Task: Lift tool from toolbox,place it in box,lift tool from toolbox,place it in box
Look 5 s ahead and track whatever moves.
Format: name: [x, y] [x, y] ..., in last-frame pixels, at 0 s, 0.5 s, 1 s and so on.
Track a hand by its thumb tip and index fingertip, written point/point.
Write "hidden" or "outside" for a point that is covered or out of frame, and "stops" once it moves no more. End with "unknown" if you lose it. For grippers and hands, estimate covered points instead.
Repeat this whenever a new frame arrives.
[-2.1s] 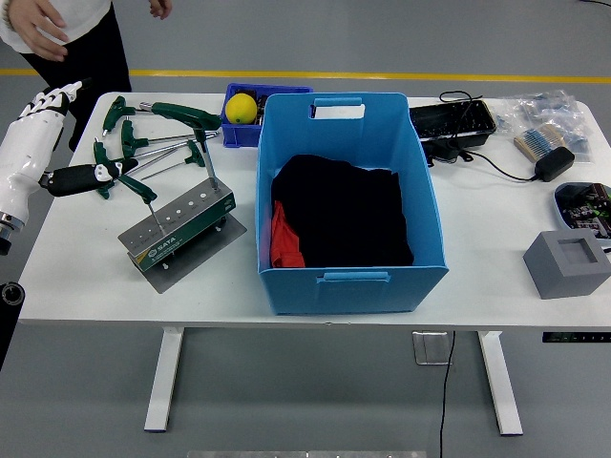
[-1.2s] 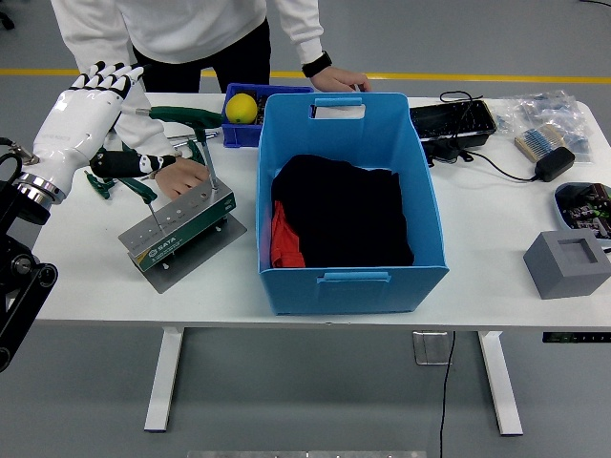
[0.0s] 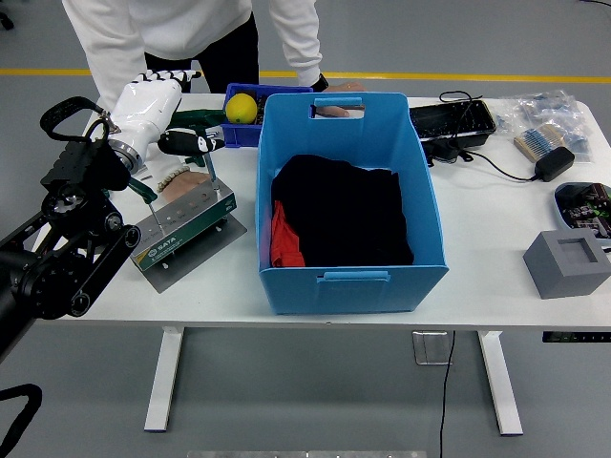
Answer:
large green T-handle hex key: [199, 141] [199, 141] [199, 141] [199, 141] [199, 142] [199, 141] [200, 135] [202, 123] [204, 104] [200, 61] [264, 34]
white five-fingered robot hand: [223, 143]/[201, 74] [229, 144]/[198, 109] [231, 140]/[192, 110] [231, 137]/[188, 112] [230, 137]/[186, 113] [229, 134]/[186, 110] [223, 128]/[188, 102] [217, 116]/[191, 88] [221, 94]/[198, 63] [219, 53]/[191, 19] [278, 22]/[251, 0]
human hand on the left: [210, 177]/[206, 190] [210, 177]/[206, 190] [210, 177]/[206, 190] [210, 177]/[206, 190] [210, 177]/[206, 190] [211, 175]/[208, 189] [215, 175]/[211, 187] [221, 177]/[212, 187] stops

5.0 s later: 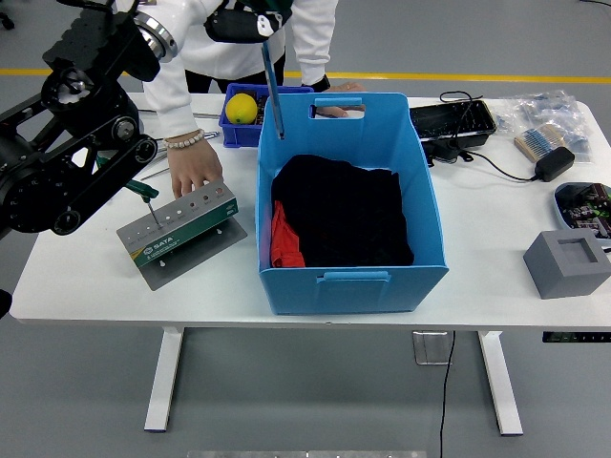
large green T-handle hex key: [264, 34] [367, 135] [362, 183] [333, 184] [349, 191] [361, 201] stops
white five-fingered robot hand: [278, 22]/[251, 0] [384, 130]/[374, 86] [380, 180]/[375, 140] [344, 187]/[343, 151] [360, 160]/[362, 109] [346, 117]/[342, 52] [293, 136]/[281, 78] [234, 171]/[221, 125] [165, 215]/[144, 182] [176, 219]/[155, 188] [178, 223]/[158, 198]
human hand on the right: [346, 115]/[363, 99] outside [342, 114]/[362, 98] [321, 92]/[339, 94] [311, 81]/[321, 88] [323, 81]/[334, 90] [313, 90]/[322, 104] [313, 108]/[322, 124] [316, 103]/[325, 121] stops

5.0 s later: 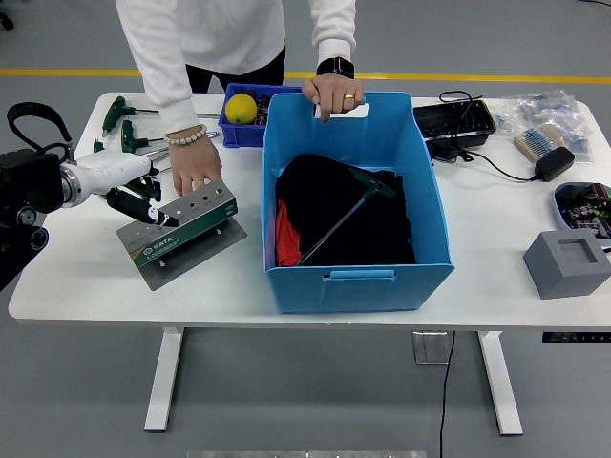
small green T-handle hex key: [149, 202] [148, 203] [146, 204] [144, 205] [141, 201] [142, 191] [148, 163] [196, 122] [266, 144] [323, 195] [331, 193]
white five-fingered robot hand: [178, 223]/[158, 198] [177, 226]/[154, 203] [176, 227]/[151, 204] [176, 228]/[149, 205] [174, 223]/[143, 199] [173, 207]/[141, 185] [179, 173]/[145, 152] [229, 129]/[186, 107] [297, 155]/[263, 129] [346, 215]/[334, 182] [339, 224]/[341, 183]
human hand on the left: [221, 173]/[217, 183] [221, 173]/[217, 183] [221, 173]/[216, 183] [221, 173]/[216, 183] [220, 173]/[215, 184] [221, 173]/[217, 184] [222, 173]/[218, 183] [222, 173]/[218, 183] [220, 167]/[214, 179] [225, 131]/[220, 144] [261, 11]/[260, 28]
human hand on the right: [316, 103]/[325, 121] [316, 103]/[325, 121] [316, 103]/[324, 122] [316, 103]/[324, 122] [316, 103]/[324, 122] [316, 103]/[324, 122] [316, 103]/[324, 122] [316, 104]/[324, 122] [306, 86]/[315, 98] [284, 50]/[293, 57] [245, 8]/[256, 25]

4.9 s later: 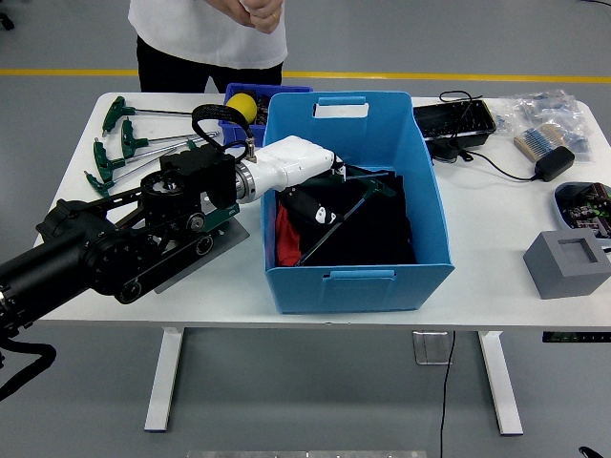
small green T-handle hex key: [336, 179] [308, 246] stops
white five-fingered robot hand: [342, 219]/[343, 180] [328, 244]/[333, 194] [313, 162]/[305, 113] [210, 74]/[210, 61] [103, 74]/[126, 80] [70, 134]/[101, 126] [59, 151]/[89, 137] [52, 141]/[82, 124] [33, 132]/[66, 114] [31, 128]/[65, 111] [39, 127]/[73, 111]

